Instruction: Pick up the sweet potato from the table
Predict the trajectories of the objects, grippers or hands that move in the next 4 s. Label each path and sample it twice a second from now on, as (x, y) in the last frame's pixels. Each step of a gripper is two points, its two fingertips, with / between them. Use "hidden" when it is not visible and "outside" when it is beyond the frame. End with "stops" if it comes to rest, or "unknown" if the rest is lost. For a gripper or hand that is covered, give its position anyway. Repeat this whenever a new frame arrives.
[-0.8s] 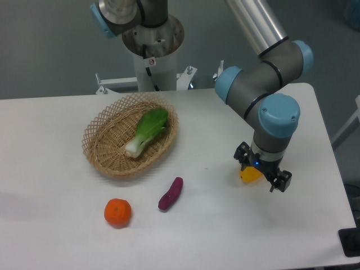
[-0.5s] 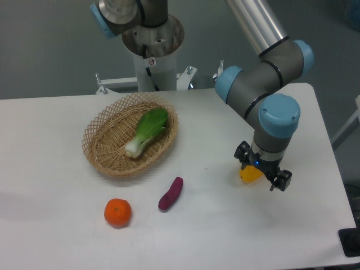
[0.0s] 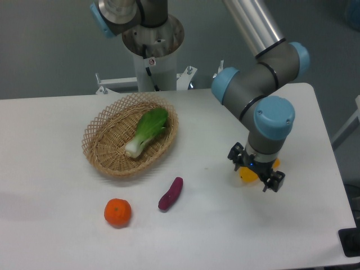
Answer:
purple sweet potato: (171, 194) (171, 194) (171, 194) (171, 194) (172, 195) (183, 201) (211, 202) (242, 195) (256, 188)
gripper: (266, 187)/(239, 168) (240, 194)/(214, 176) (199, 193)/(175, 176) (190, 193)/(167, 178) (183, 192)/(172, 186) (190, 195)/(180, 190) (220, 201)/(210, 196) (255, 191)/(244, 186) (271, 185)/(261, 180)

